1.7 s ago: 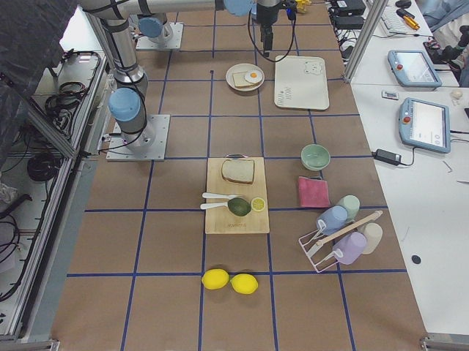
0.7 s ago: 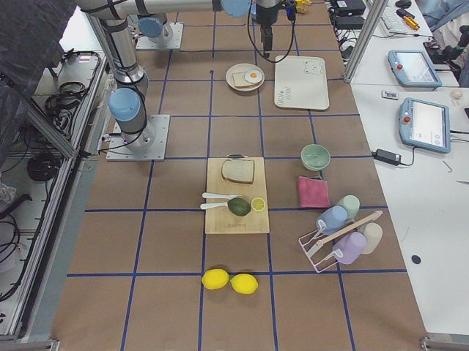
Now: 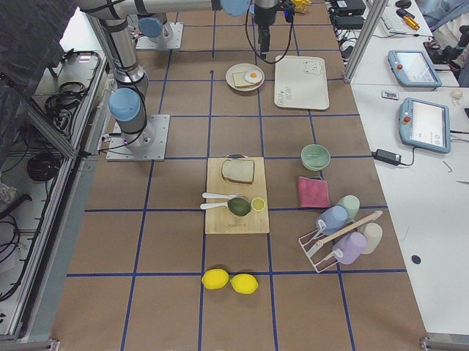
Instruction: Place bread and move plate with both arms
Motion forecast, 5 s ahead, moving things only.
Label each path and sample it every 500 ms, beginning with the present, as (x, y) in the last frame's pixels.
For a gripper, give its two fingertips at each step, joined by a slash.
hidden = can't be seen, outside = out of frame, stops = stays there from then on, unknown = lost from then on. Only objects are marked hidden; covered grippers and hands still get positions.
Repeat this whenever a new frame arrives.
top bread slice: (238, 171) (238, 171) (238, 171) (238, 171) (238, 171) (238, 171) (238, 171) (238, 171) (242, 169) (246, 164) (246, 130)
left gripper: (264, 59)/(264, 56) (260, 73)/(260, 69) (256, 90)/(256, 86) (251, 118)/(251, 114) (247, 147)/(247, 142) (243, 164)/(243, 159) (241, 165)/(241, 160) (239, 165)/(239, 161) (243, 161)/(243, 158) (248, 154)/(248, 151) (248, 120)/(248, 117)

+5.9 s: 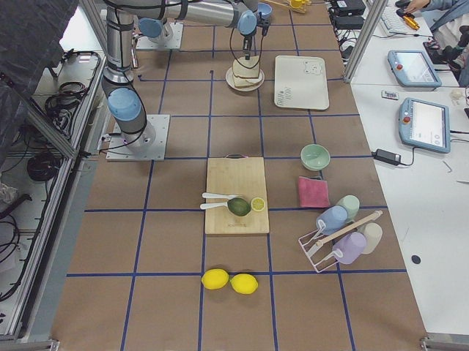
left gripper: (248, 59)/(248, 56) (249, 62)/(249, 59) (250, 63)/(250, 60) (253, 62)/(253, 58) (255, 62)/(255, 58) (258, 62)/(258, 57) (261, 62)/(261, 57) (261, 62)/(261, 58) stops
right gripper: outside outside outside outside outside outside (250, 42)/(250, 39) (248, 52)/(248, 48) (247, 61)/(247, 57) (247, 66)/(247, 62) (250, 61)/(250, 58)

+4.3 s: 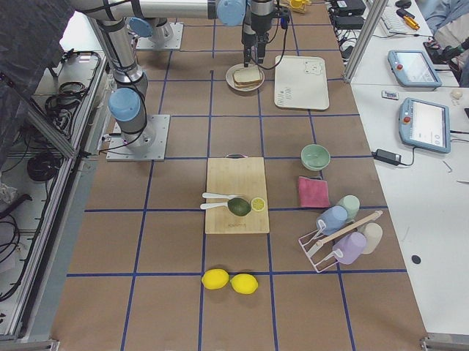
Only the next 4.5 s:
top bread slice: (247, 75) (252, 74) (263, 70) (280, 64) (295, 63) (302, 71) (304, 74) stops
round white plate: (245, 77) (249, 75) (261, 71) (277, 66) (292, 64) (300, 73) (301, 76) stops
bread slice with fried egg: (245, 79) (250, 77) (262, 74) (279, 68) (294, 67) (301, 75) (302, 78) stops
right gripper: (246, 67)/(246, 64) (249, 63)/(249, 60) (260, 58)/(260, 55) (276, 52)/(276, 49) (291, 50)/(291, 48) (299, 56)/(299, 53) (300, 52)/(300, 48) outside outside outside

